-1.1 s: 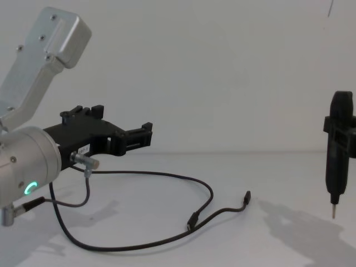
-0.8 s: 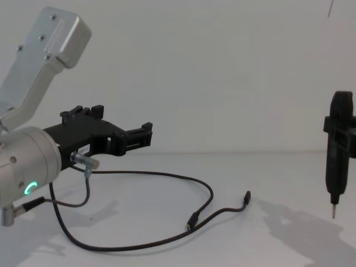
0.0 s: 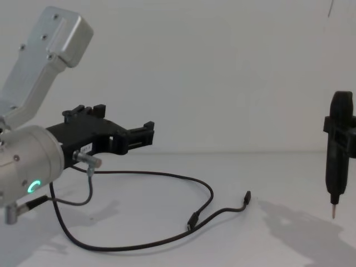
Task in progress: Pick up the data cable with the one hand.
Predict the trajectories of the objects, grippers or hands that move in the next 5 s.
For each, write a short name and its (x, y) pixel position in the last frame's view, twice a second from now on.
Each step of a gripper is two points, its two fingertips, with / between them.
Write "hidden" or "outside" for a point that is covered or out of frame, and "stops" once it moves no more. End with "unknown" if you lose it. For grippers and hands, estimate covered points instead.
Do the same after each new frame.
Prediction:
black electric screwdriver: (338, 149) (338, 149) (338, 149) (338, 149) (338, 149) (338, 149) (338, 149) (338, 149) (338, 149) (338, 149) (321, 142)
left gripper: (101, 112)/(151, 134) (139, 122)/(188, 144) (158, 157)/(206, 182) (170, 176)/(216, 201) (182, 194)/(227, 220) (196, 208)/(233, 230) (210, 213)/(232, 227) (225, 219)/(231, 224) (224, 208)/(229, 212) (220, 205)/(226, 210) (219, 207)/(225, 212)
right gripper: (327, 125)/(349, 123) (327, 125)/(349, 123) (327, 125)/(349, 123) (327, 125)/(349, 123) (327, 125)/(349, 123) (327, 125)/(349, 123) (327, 125)/(349, 123) (327, 125)/(349, 123) (327, 125)/(349, 123) (327, 125)/(349, 123) (311, 118)/(330, 118)

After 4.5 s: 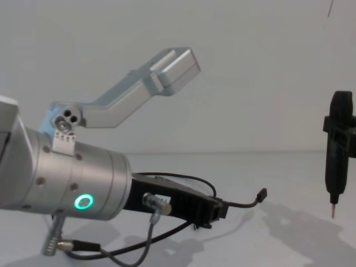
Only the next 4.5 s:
black electric screwdriver: (338, 149) (321, 142) (303, 136) (285, 130) (288, 135) (291, 139) (293, 144) (288, 137) (283, 136) (286, 141)
right gripper: (327, 125)/(349, 123) (311, 118)/(330, 118) (295, 111)/(311, 113) (279, 105)/(291, 108) (282, 109)/(294, 112) (284, 113)/(297, 116) (287, 117)/(299, 121) (283, 110)/(296, 113) (278, 109)/(290, 112) (280, 114)/(293, 117)

